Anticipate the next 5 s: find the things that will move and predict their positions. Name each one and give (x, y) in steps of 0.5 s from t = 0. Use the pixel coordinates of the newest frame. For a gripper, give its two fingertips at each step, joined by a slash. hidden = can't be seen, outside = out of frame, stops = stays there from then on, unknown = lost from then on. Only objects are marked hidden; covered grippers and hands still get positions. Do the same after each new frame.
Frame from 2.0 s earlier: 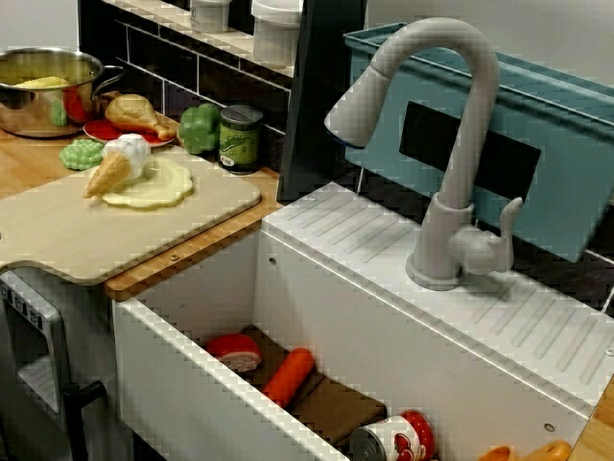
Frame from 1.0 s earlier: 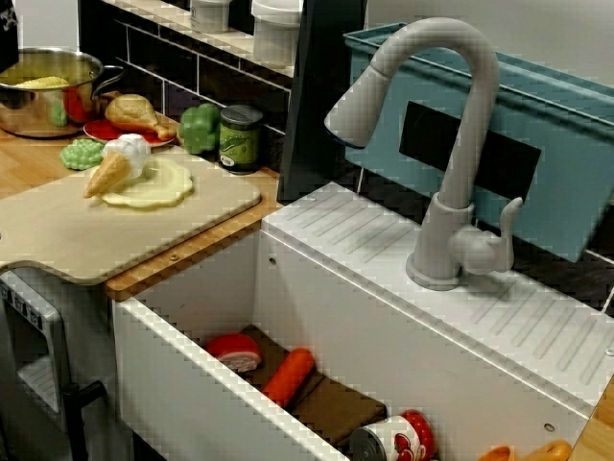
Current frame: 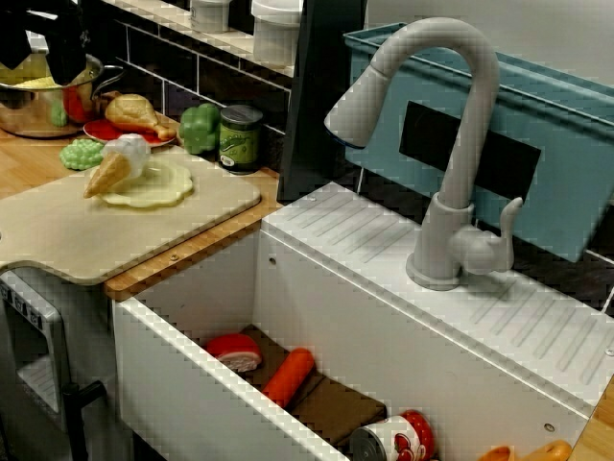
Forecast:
toy ice cream cone: (119, 164) (119, 164) (119, 164) (119, 164) (119, 164) (119, 164) (120, 165) (119, 166) (117, 164) (115, 158) (108, 147)
pale yellow scalloped plate: (141, 181) (141, 181) (141, 181) (141, 181) (141, 181) (141, 181) (141, 181) (141, 181) (136, 180) (132, 173) (129, 173)
black robot gripper: (11, 66)/(64, 83) (31, 76)/(83, 87) (31, 75)/(83, 87) (22, 102)/(75, 115) (33, 105)/(86, 115) (60, 137)/(112, 147) (74, 157)/(124, 167) (80, 162)/(129, 172) (81, 163)/(129, 173) (89, 160)/(117, 165) (79, 152)/(90, 156)

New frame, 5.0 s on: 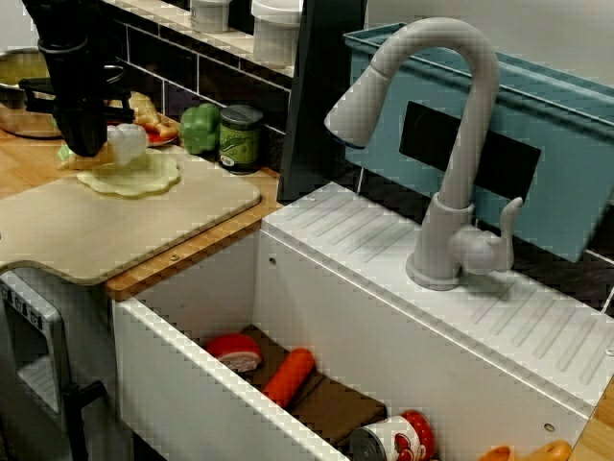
toy ice cream cone: (108, 147) (109, 147) (109, 148) (109, 148) (113, 148) (119, 148) (124, 148) (128, 148) (132, 147) stops
black robot gripper: (79, 152)/(90, 156) (63, 131)/(81, 139) (47, 110)/(72, 123) (32, 89)/(62, 106) (45, 94)/(73, 113) (66, 106)/(90, 126) (87, 118)/(106, 139) (95, 123)/(115, 143) (95, 123)/(121, 142) (94, 126)/(122, 145) (83, 128)/(111, 148)

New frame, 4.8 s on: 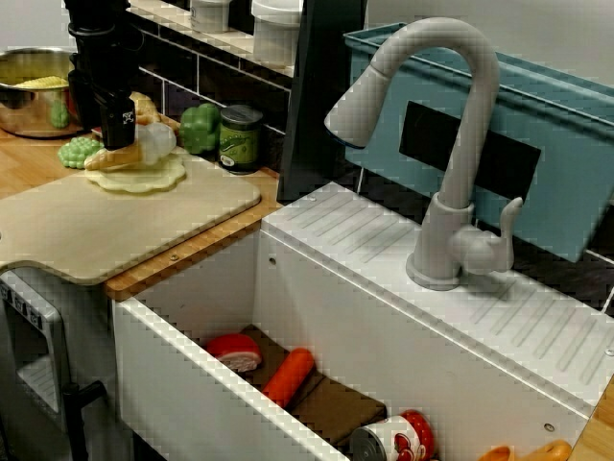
toy ice cream cone: (135, 147) (135, 147) (135, 147) (135, 147) (135, 147) (135, 146) (131, 143) (113, 130) (98, 104) (92, 72) (107, 76)
black robot gripper: (90, 128)/(119, 148) (76, 130)/(105, 150) (79, 134)/(110, 154) (83, 139)/(115, 159) (90, 144)/(123, 163) (99, 149)/(131, 168) (107, 156)/(131, 175) (89, 144)/(112, 162) (74, 120)/(95, 136) (65, 88)/(85, 104) (79, 90)/(98, 108)

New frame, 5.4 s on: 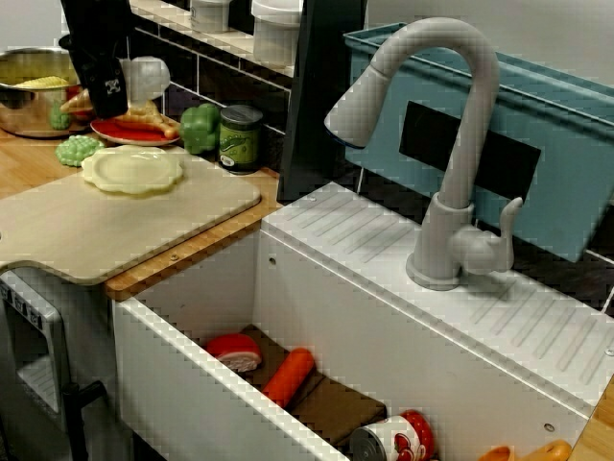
toy ice cream cone: (123, 85) (114, 107) (100, 127) (94, 137) (91, 142) (88, 146) (89, 172) (88, 187) (88, 187) (86, 186) (67, 184)
black robot gripper: (95, 98)/(112, 116) (85, 119)/(101, 138) (71, 139)/(85, 158) (64, 150)/(78, 170) (62, 156)/(76, 175) (59, 160)/(74, 180) (57, 185)/(72, 205) (55, 199)/(70, 219) (58, 185)/(74, 207) (60, 162)/(79, 186) (59, 122)/(80, 143)

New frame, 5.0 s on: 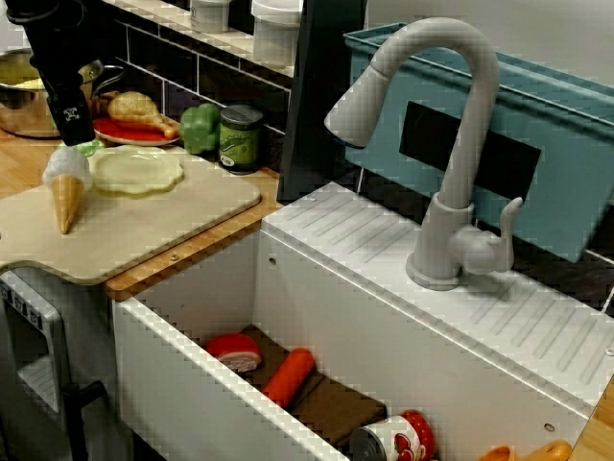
toy ice cream cone: (67, 184) (80, 186) (78, 186) (81, 186) stops
black robot gripper: (59, 122)/(80, 143) (55, 108)/(75, 129) (44, 92)/(68, 114) (29, 75)/(58, 96) (10, 76)/(42, 97) (1, 83)/(25, 104) (0, 78)/(14, 97) (0, 63)/(15, 80) (0, 54)/(20, 70) (0, 48)/(25, 63) (1, 56)/(31, 72)

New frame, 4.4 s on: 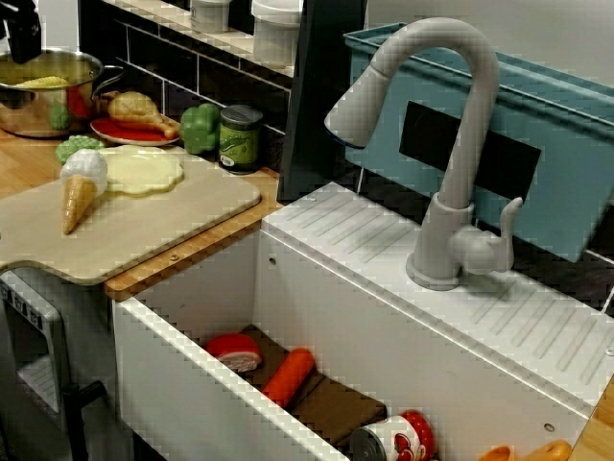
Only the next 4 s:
black robot gripper: (0, 46)/(24, 61) (1, 54)/(30, 70) (2, 62)/(36, 79) (2, 65)/(41, 82) (0, 47)/(37, 62) (0, 59)/(30, 77) (0, 75)/(33, 95) (0, 98)/(30, 121) (0, 121)/(28, 146)

